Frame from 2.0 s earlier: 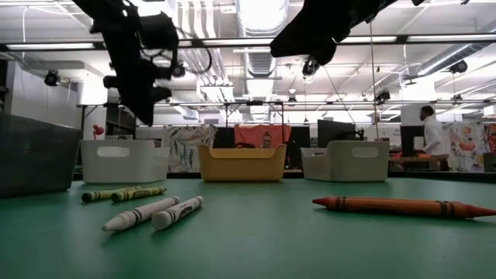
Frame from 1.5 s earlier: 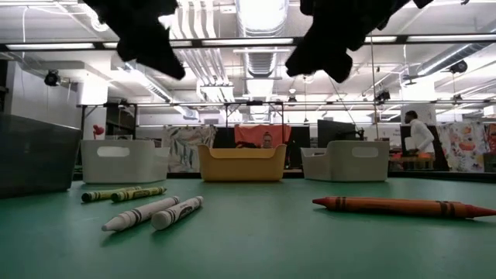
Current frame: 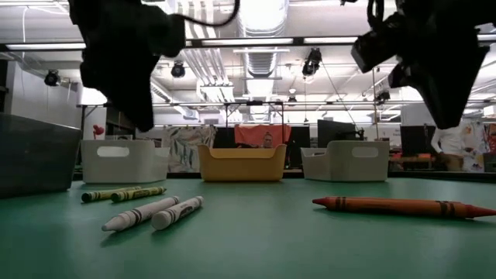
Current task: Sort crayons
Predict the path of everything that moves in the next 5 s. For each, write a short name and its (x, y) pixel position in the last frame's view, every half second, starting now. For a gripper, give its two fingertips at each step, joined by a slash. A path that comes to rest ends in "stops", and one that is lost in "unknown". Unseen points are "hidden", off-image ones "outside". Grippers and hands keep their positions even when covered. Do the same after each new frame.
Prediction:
yellow crayon: (112, 194) (112, 194) (112, 194) (107, 194) (102, 193) (159, 111) hidden hidden hidden hidden hidden
robot's left gripper: (146, 129)/(149, 127) (127, 157)/(130, 159) (124, 169)/(131, 175) (119, 185)/(126, 192) (120, 192)/(121, 193) (166, 135)/(166, 135) outside outside outside outside outside
robot's right gripper: (454, 125)/(449, 126) outside/(494, 149) outside outside outside/(489, 155) (446, 164)/(440, 163) (363, 131)/(357, 133) outside/(313, 5) outside outside outside

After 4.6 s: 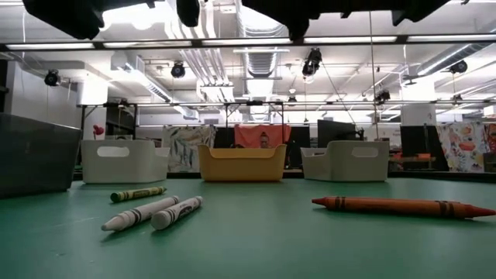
robot's left gripper: outside outside outside (192, 2)/outside (190, 20)/(193, 13) (187, 37)/(191, 29) (178, 70)/(183, 59) (168, 101)/(174, 90) (142, 153)/(152, 153) (145, 176)/(156, 179) (146, 193)/(150, 194)
robot's right gripper: outside/(243, 1) outside (240, 33)/(240, 33) (242, 101)/(242, 101) (251, 147)/(254, 145) (253, 125)/(256, 124) (263, 105)/(265, 106) (274, 79)/(274, 81) (324, 72)/(321, 75) (347, 84)/(344, 86) (350, 91)/(347, 94)

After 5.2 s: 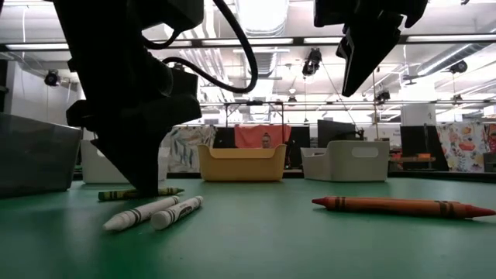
yellow crayon: (141, 194) (165, 149) (226, 21) hidden hidden hidden hidden (231, 63) (233, 100) (229, 112) (239, 122)
robot's left gripper: (147, 193)/(148, 194) (172, 148)/(172, 148) (234, 17)/(234, 17) outside outside outside outside outside outside outside outside
robot's right gripper: (350, 93)/(348, 95) (335, 95)/(332, 98) (277, 75)/(275, 80) (249, 5)/(247, 14) outside outside (213, 15)/(213, 16) (233, 77)/(233, 77) (232, 111)/(232, 111) (234, 126)/(234, 126) (245, 133)/(245, 133)

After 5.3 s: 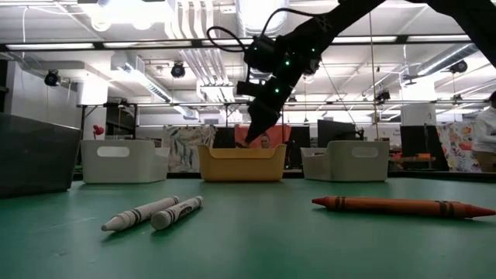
red crayon: (387, 204) (387, 204) (387, 204) (387, 204) (387, 204) (387, 204) (387, 204) (387, 204) (386, 203) (361, 150) (331, 86)
robot's left gripper: outside outside (193, 10)/outside (197, 49)/(201, 39) (181, 68)/(180, 65) (176, 55)/(176, 48) (179, 53)/(179, 45) (181, 52)/(182, 45) (181, 52)/(182, 45) (183, 50)/(184, 43) (226, 3)/outside
robot's right gripper: (248, 139)/(248, 137) (249, 126)/(251, 125) (279, 94)/(281, 95) (306, 68)/(307, 72) (350, 55)/(351, 64) (418, 102)/(415, 108) (421, 178)/(416, 176) (385, 181)/(382, 179) (373, 195)/(371, 191) (359, 210)/(358, 205) (338, 167)/(338, 167)

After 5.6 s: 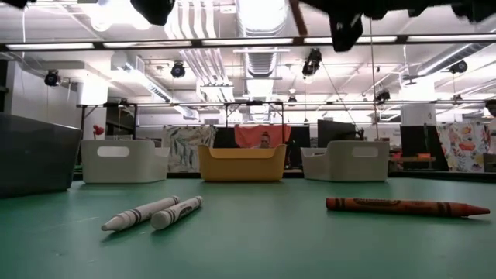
red crayon: (295, 8) hidden hidden hidden hidden (85, 57) (3, 106) hidden hidden hidden hidden
robot's left gripper: outside outside outside outside (223, 4)/(223, 3) (79, 70)/(79, 70) outside outside outside outside outside
robot's right gripper: outside outside outside outside outside outside outside/(275, 8) stops

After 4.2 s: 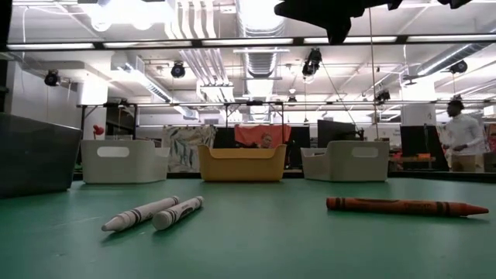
robot's right gripper: outside/(275, 11) outside/(275, 11) outside/(275, 11) outside/(276, 11) (275, 2)/(276, 15) (275, 2)/(276, 15) (275, 3)/(276, 16) (276, 7)/(277, 19) (276, 7)/(277, 19) (276, 0)/(276, 14) outside

